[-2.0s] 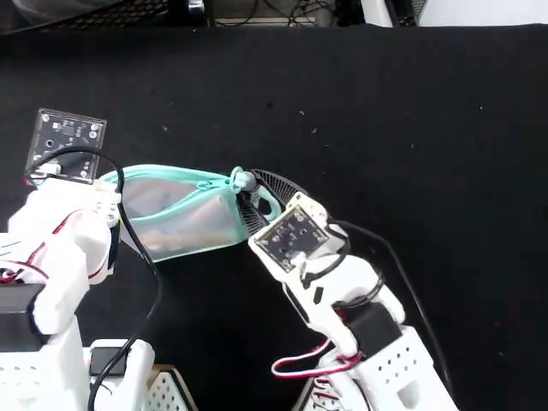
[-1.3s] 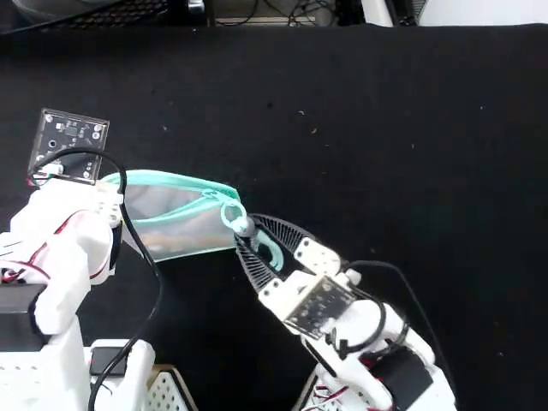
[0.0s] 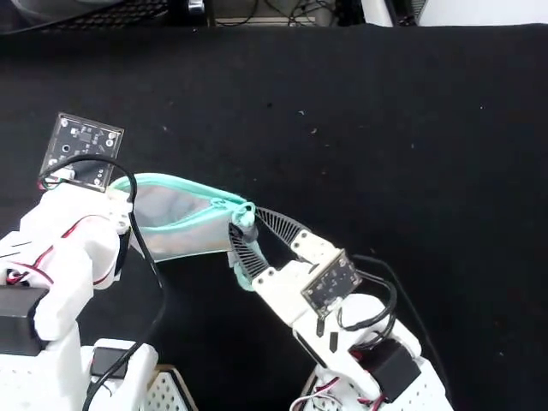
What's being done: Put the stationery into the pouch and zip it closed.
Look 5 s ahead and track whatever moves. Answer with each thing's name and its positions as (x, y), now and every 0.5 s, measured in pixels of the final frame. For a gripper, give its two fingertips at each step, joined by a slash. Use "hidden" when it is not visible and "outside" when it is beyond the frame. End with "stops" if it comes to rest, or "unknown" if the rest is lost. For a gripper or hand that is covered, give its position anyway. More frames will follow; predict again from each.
translucent zipper pouch with mint trim: (181, 215) (181, 208) (176, 204) (172, 200) (172, 205) (167, 212) (170, 210) (182, 204) (183, 199) (188, 194) (195, 194)
left gripper: (110, 185)/(117, 188) (115, 173)/(123, 177) (110, 167)/(146, 174) (116, 181)/(161, 189) (103, 167)/(144, 166) (88, 156)/(127, 148) (111, 177)/(153, 180) (152, 206)/(199, 228) (158, 203)/(209, 226) (139, 190)/(192, 205) (134, 191)/(189, 206)
right gripper: (230, 223)/(254, 207) (218, 197)/(238, 175) (199, 172)/(215, 151) (192, 163)/(206, 142) (182, 174)/(197, 150) (169, 189)/(183, 163) (172, 183)/(185, 158) (182, 165)/(198, 142) (186, 158)/(203, 135) (193, 152)/(209, 131) (197, 149)/(213, 128)

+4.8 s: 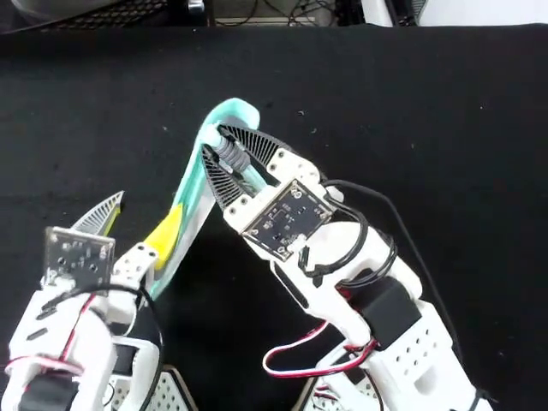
translucent zipper pouch with mint trim: (201, 190) (186, 199) (184, 200) (193, 196) (204, 185) (188, 200) (173, 209) (163, 206) (156, 204) stops
left gripper: (123, 192)/(181, 203) (150, 189)/(200, 211) (162, 188)/(209, 219) (154, 193)/(205, 219) (115, 180)/(173, 187) (117, 191)/(173, 206) (156, 197)/(191, 233) (142, 187)/(166, 202) (133, 182)/(148, 183) stops
right gripper: (203, 145)/(218, 124) (188, 156)/(204, 134) (184, 158)/(200, 136) (191, 153)/(207, 131) (197, 146)/(213, 126) (170, 169)/(185, 146) (163, 177)/(177, 154) (162, 178)/(176, 155) (159, 177)/(172, 155) (157, 176)/(169, 154) (163, 183)/(174, 163)

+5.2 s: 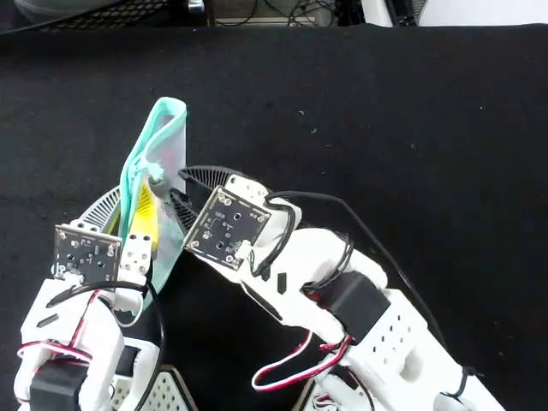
right gripper: (170, 189)/(179, 172) (148, 183)/(170, 164) (137, 189)/(151, 164) (139, 174)/(151, 154) (142, 159)/(152, 144) (143, 154)/(152, 140) (144, 156)/(152, 143) (166, 143)/(174, 131) (187, 124)/(195, 115) (168, 146)/(190, 111) (153, 154)/(173, 119)

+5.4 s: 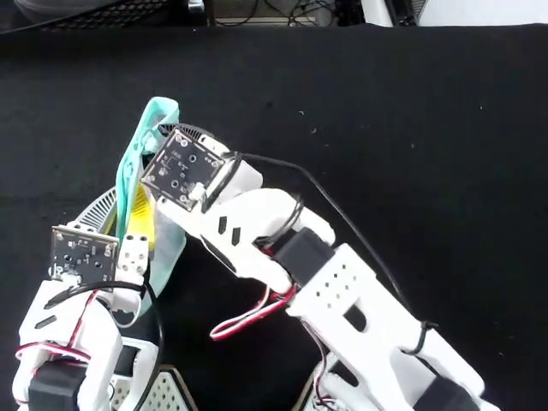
translucent zipper pouch with mint trim: (152, 204) (157, 205) (156, 204) (155, 204) (153, 204) (151, 204) (151, 204) (154, 204) (157, 204) (161, 202) (165, 200)
left gripper: (127, 182)/(140, 182) (134, 183)/(149, 191) (133, 183)/(147, 189) (131, 183)/(144, 186) (129, 183)/(141, 184) (126, 183)/(138, 184) (126, 183)/(139, 183) (130, 182)/(143, 183) (134, 181)/(147, 185) (142, 182)/(155, 187) (149, 184)/(163, 188)
right gripper: (143, 156)/(158, 127) (175, 189)/(184, 176) (165, 183)/(179, 161) (154, 176)/(174, 147) (144, 169)/(168, 134) (139, 164)/(155, 138) (140, 158)/(147, 145) (147, 145)/(154, 130) (158, 132)/(168, 116) (183, 114)/(193, 99) (207, 95)/(218, 82)

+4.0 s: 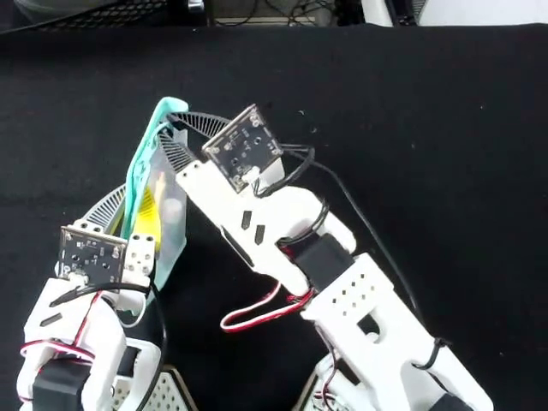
translucent zipper pouch with mint trim: (157, 204) (161, 202) (165, 200) (169, 198) (170, 194) (171, 192) (168, 193) (153, 196) (115, 173) (179, 173) (222, 194)
left gripper: (134, 181)/(147, 185) (142, 182)/(155, 187) (149, 184)/(163, 188) (157, 186)/(170, 190) (160, 185)/(172, 189) (162, 185)/(173, 188) (158, 187)/(169, 191) (125, 182)/(139, 183) (107, 146)/(119, 150) (194, 138)/(206, 144) (240, 160)/(252, 164)
right gripper: (158, 132)/(168, 116) (183, 114)/(193, 99) (207, 95)/(218, 82) (231, 77)/(242, 66) (233, 74)/(245, 64) (233, 74)/(252, 62) (228, 92)/(277, 63) (316, 142)/(326, 139) (348, 206)/(357, 198) (347, 229)/(356, 223) (347, 230)/(356, 224)

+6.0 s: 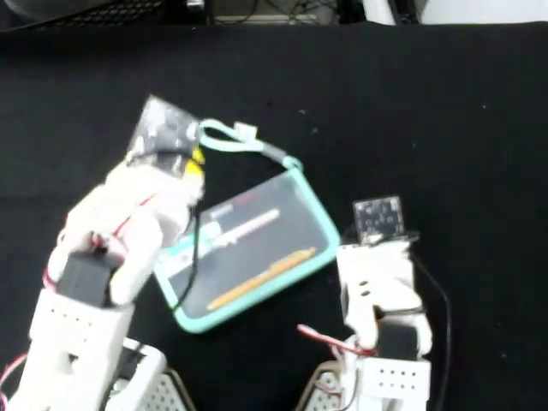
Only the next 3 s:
left gripper: (181, 140)/(200, 147) (104, 239)/(118, 243) (108, 248)/(119, 251) (112, 255)/(122, 257) stops
right gripper: (347, 230)/(356, 224) (330, 237)/(340, 229) (331, 256)/(342, 250) (337, 258)/(347, 252) stops

